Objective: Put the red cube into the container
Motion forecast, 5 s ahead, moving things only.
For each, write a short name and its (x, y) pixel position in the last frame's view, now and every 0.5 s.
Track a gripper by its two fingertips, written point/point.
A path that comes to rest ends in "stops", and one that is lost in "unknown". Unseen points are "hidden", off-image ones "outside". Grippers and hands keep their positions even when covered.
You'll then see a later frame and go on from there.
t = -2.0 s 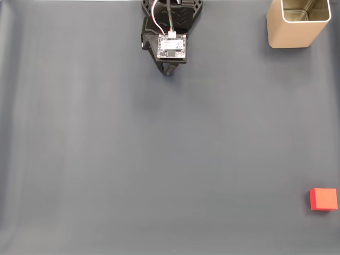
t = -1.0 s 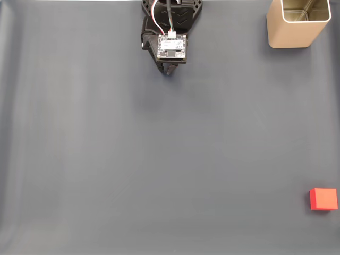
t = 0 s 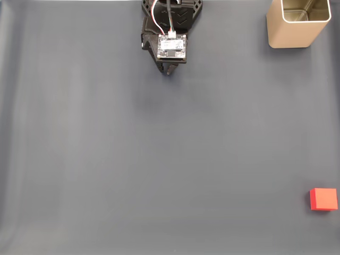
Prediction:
gripper: (164, 66)/(164, 66) (164, 66)/(164, 66) (164, 67)/(168, 67) (163, 93)/(163, 93) (186, 109)/(186, 109) (240, 126)/(241, 126) (285, 156)/(298, 154) (297, 176)/(331, 168) (304, 191)/(338, 181) (302, 195)/(335, 186) (311, 203)/outside

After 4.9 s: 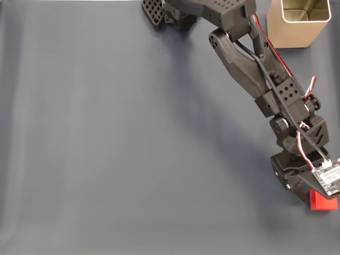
red cube: (324, 199) (324, 199) (325, 207) (318, 197) (317, 132) (316, 67) (314, 24) (310, 13) (307, 3) stops
gripper: (312, 203)/outside (315, 207)/outside (318, 209)/(332, 204) (313, 202)/(327, 197) (287, 164)/(301, 157) (295, 84)/(306, 74) (307, 9)/outside outside (304, 1)/outside (306, 1)/outside (308, 1)/outside

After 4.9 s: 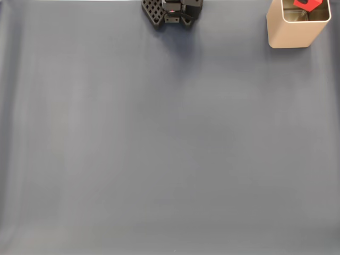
red cube: (308, 1) (310, 1) (298, 13) (294, 21) stops
gripper: (307, 1)/outside (309, 1)/outside (309, 2)/outside (310, 3)/outside (312, 4)/outside (307, 30)/(307, 29) (213, 92)/(213, 92) (160, 86)/(160, 86) (160, 80)/(160, 80) (162, 68)/(162, 68) (162, 66)/(162, 66)

